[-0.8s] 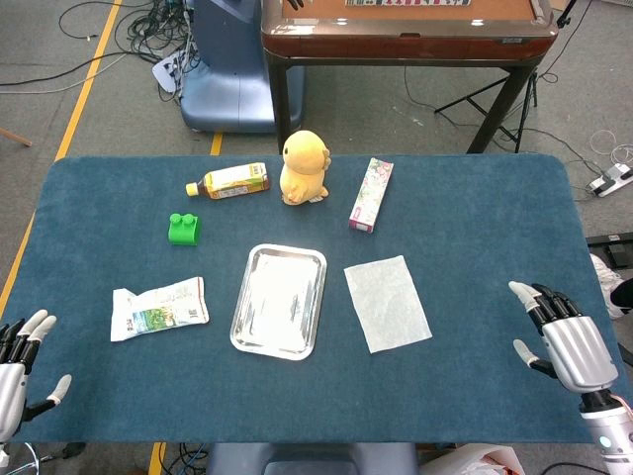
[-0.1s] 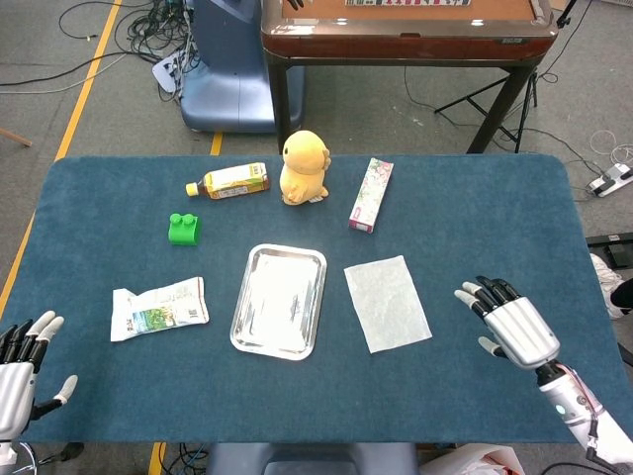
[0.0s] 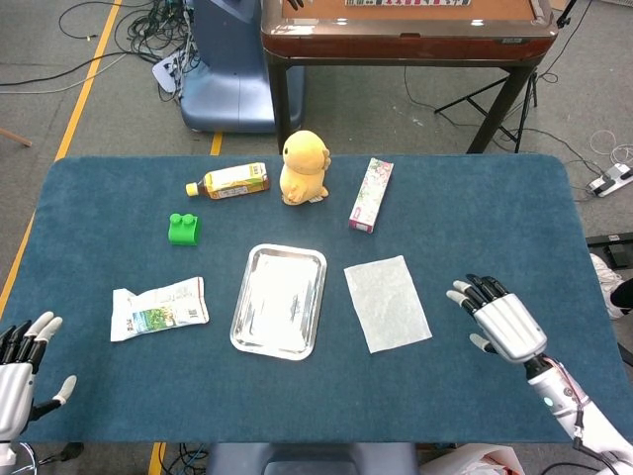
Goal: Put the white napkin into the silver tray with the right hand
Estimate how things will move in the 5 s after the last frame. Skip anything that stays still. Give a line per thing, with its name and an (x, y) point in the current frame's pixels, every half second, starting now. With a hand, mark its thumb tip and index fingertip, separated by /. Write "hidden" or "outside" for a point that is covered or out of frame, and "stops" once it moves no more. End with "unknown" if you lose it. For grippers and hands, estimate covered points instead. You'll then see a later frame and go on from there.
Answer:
white napkin: (388, 303) (388, 303) (388, 303) (386, 303) (381, 300) (376, 297) (373, 294) (372, 281) (342, 270) (312, 267) (285, 292)
left robot hand: (73, 378)/(60, 320) (68, 381)/(53, 323) (67, 383)/(52, 324) (64, 384)/(48, 325) (60, 385)/(45, 327) (59, 385)/(44, 327) (58, 384)/(43, 326) (59, 383)/(44, 325) (59, 384)/(44, 325) (58, 385)/(44, 326) (55, 387)/(42, 329)
right robot hand: (472, 336)/(448, 293) (445, 332)/(420, 298) (441, 333)/(416, 300) (433, 333)/(407, 302) (422, 332)/(398, 305) (411, 329)/(393, 308) (407, 321)/(393, 305) (404, 293)/(396, 275) (368, 273)/(359, 255) (335, 265)/(324, 247) (317, 300)/(304, 287)

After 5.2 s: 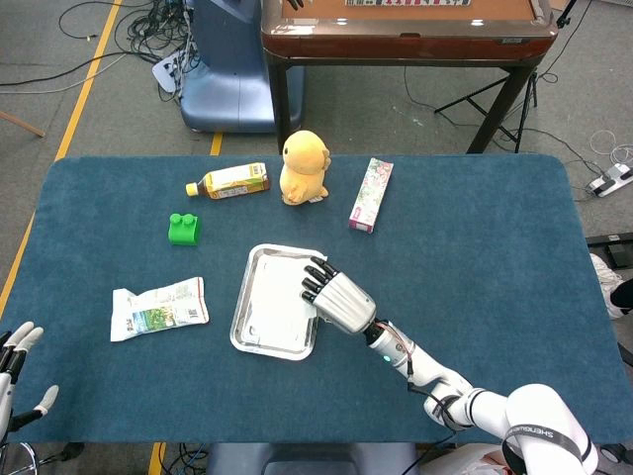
left robot hand: (55, 388)/(42, 330) (55, 388)/(42, 330) (52, 390)/(39, 332) (52, 391)/(37, 332) (49, 392)/(34, 333) (49, 392)/(33, 334) (49, 393)/(33, 334) (50, 391)/(36, 333) (50, 389)/(36, 331) (53, 382)/(38, 323) (59, 375)/(45, 317)
right robot hand: (316, 311)/(304, 300) (310, 323)/(298, 311) (307, 328)/(295, 316) (304, 328)/(292, 315) (302, 327)/(290, 314) (301, 327)/(287, 313) (301, 329)/(286, 312) (312, 324)/(296, 304) (323, 311)/(311, 294) (390, 289)/(378, 271) (485, 301)/(476, 272)

